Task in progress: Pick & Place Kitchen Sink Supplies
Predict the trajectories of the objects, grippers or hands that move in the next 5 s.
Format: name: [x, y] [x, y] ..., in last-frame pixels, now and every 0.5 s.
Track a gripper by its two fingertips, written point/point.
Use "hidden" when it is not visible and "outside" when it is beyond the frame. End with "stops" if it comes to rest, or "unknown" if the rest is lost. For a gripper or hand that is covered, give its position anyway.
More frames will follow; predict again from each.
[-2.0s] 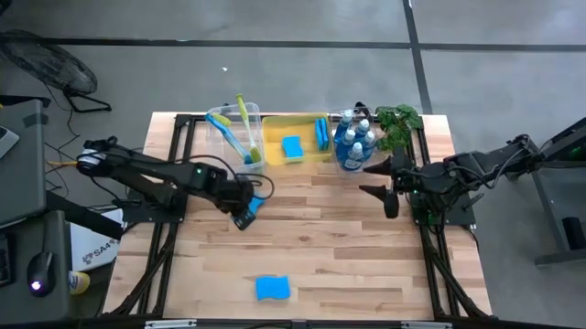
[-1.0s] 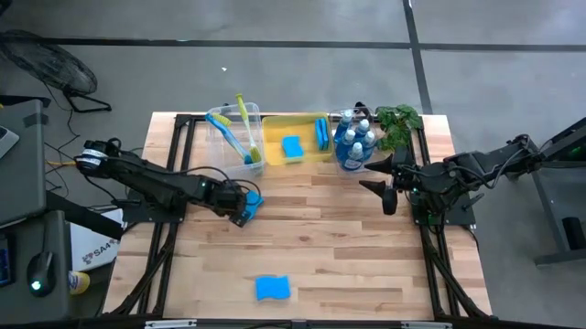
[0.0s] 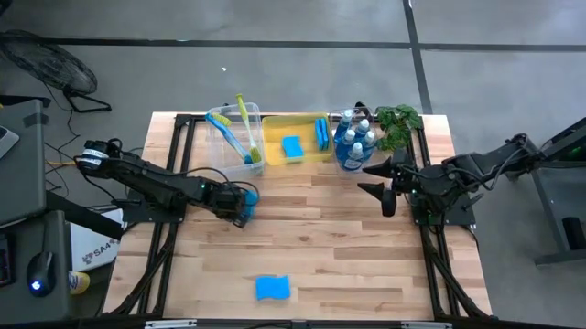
blue sponge: [245, 204] [263, 205] [278, 181] [285, 163] [286, 158] [286, 158] [286, 158] [286, 158] [286, 154] [293, 137] [305, 126]
robot's left gripper: [236, 215]/[236, 216] [252, 214]/[252, 214] [273, 192]/[273, 192] [279, 168]/[279, 168] [281, 164]/[281, 164] [281, 164]/[281, 164] [281, 164]/[281, 164] [282, 166]/[282, 166] [282, 171]/[282, 171] [263, 153]/[263, 153] [249, 144]/[252, 147]
robot's right gripper: [357, 185]/[362, 172] [337, 199]/[341, 185] [317, 196]/[323, 184] [303, 176]/[311, 162] [293, 168]/[301, 154] [287, 168]/[295, 154] [287, 162]/[292, 151] [288, 158]/[289, 155] [288, 151]/[288, 151] [295, 127]/[295, 127] [308, 115]/[308, 115]

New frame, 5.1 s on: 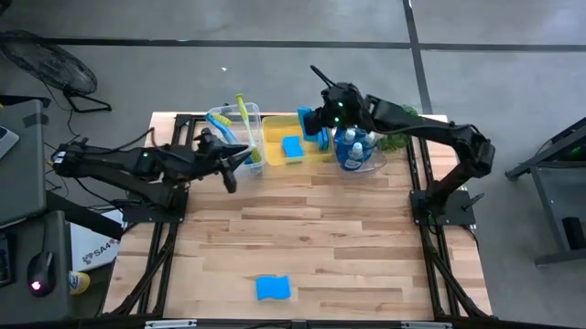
blue sponge: [308, 124] [306, 124] [307, 130] [308, 134] [310, 135] stops
robot's left gripper: [248, 146]/[251, 151] [236, 156]/[238, 162] [235, 162]/[236, 167] [233, 164]/[235, 169] [233, 165]/[235, 171] [233, 166]/[234, 171] [233, 165]/[234, 171] [233, 166]/[234, 171] [233, 166]/[234, 172] [233, 166]/[234, 172] [233, 179]/[234, 184]
robot's right gripper: [307, 115]/[307, 115] [303, 112]/[303, 112] [305, 118]/[305, 118] [307, 119]/[307, 119] [311, 129]/[311, 129] [310, 125]/[310, 125] [309, 125]/[311, 125] [309, 125]/[314, 123] [307, 126]/[314, 124] [300, 115]/[308, 113] [298, 112]/[305, 108]

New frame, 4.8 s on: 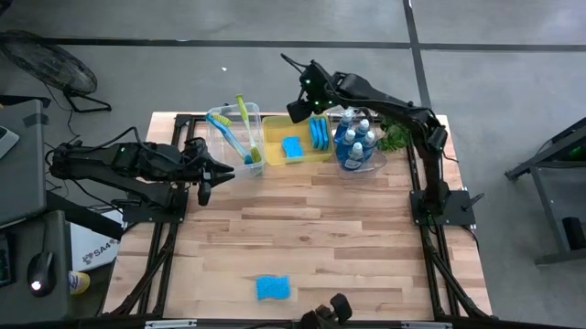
blue sponge: [273, 288] [273, 288] [273, 288] [273, 288] [273, 288] [273, 288] [273, 288] [273, 288] [272, 286] [272, 284] [279, 269]
robot's left gripper: [233, 169]/[234, 175] [239, 199]/[238, 204] [247, 227]/[246, 232] [249, 244]/[248, 251] [256, 263]/[255, 275] [256, 272]/[258, 284] [258, 274]/[260, 286] [259, 276]/[261, 288] [259, 275]/[260, 285] [261, 277]/[261, 277] [268, 261]/[268, 261]
robot's right gripper: [299, 111]/[306, 108] [305, 117]/[311, 111] [327, 139]/[333, 131] [330, 172]/[337, 164] [332, 203]/[337, 195] [340, 225]/[345, 216] [348, 243]/[353, 233] [351, 248]/[355, 238] [351, 249]/[355, 239] [350, 250]/[354, 240] [343, 253]/[347, 242]

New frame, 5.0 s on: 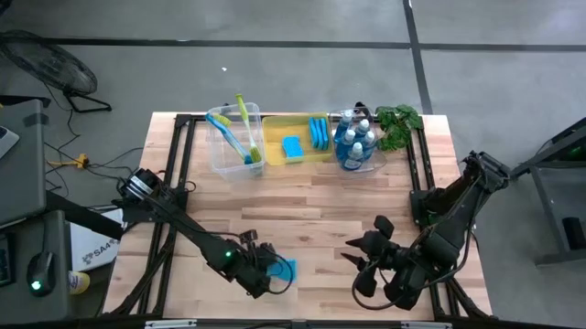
blue sponge: [279, 269] [302, 253] [305, 235] [308, 220] [312, 211] [313, 208] [313, 209] [313, 211] [319, 196] [326, 176] [307, 153]
robot's left gripper: [268, 261]/[268, 261] [288, 243]/[288, 243] [291, 224]/[291, 224] [294, 209]/[294, 210] [297, 201]/[297, 201] [297, 199]/[297, 199] [298, 200]/[298, 200] [298, 200]/[300, 205] [288, 197]/[293, 209] [249, 185]/[259, 196] [223, 177]/[232, 186]
robot's right gripper: [343, 253]/[347, 242] [328, 251]/[332, 241] [323, 234]/[326, 224] [318, 231]/[322, 212] [318, 222]/[323, 204] [321, 215]/[324, 205] [322, 211]/[323, 209] [322, 212]/[323, 212] [332, 207]/[332, 207] [336, 184]/[336, 184] [316, 162]/[316, 162]

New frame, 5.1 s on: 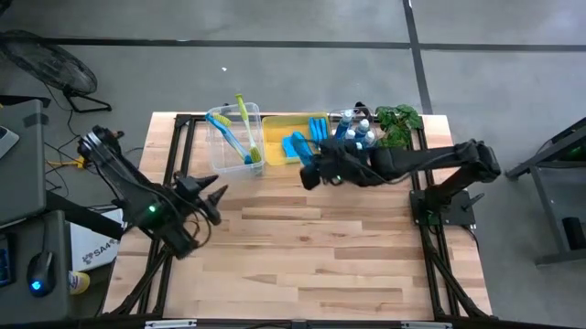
blue sponge: [303, 148] [294, 126] [297, 120] [300, 121] [300, 125] [304, 130] [306, 134] stops
robot's left gripper: [219, 176]/[228, 185] [216, 189]/[219, 200] [209, 186]/[206, 197] [209, 196]/[203, 207] [208, 208]/[198, 218] [214, 204]/[207, 212] [223, 202]/[220, 206] [224, 199]/[224, 200] [227, 197]/[227, 197] [231, 198]/[231, 198] [231, 195]/[231, 195]
robot's right gripper: [311, 157]/[311, 157] [301, 137]/[301, 137] [302, 128]/[302, 128] [304, 126]/[304, 126] [301, 131]/[301, 131] [307, 130]/[307, 130] [309, 130]/[309, 130] [308, 132]/[309, 132] [306, 132]/[311, 131] [299, 127]/[305, 126] [298, 149]/[301, 144]

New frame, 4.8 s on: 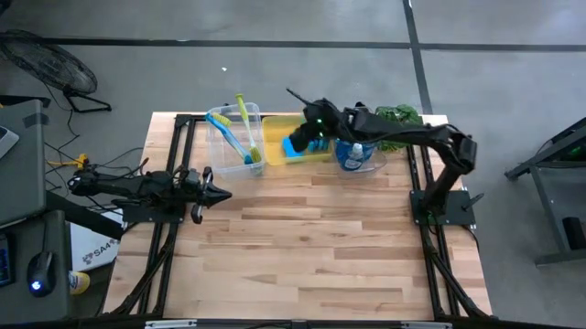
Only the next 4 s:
robot's right gripper: [296, 130]/[300, 127] [294, 165]/[297, 159] [308, 183]/[309, 177] [351, 178]/[351, 173] [360, 187]/[359, 182] [363, 196]/[362, 190] [367, 190]/[366, 185] stops

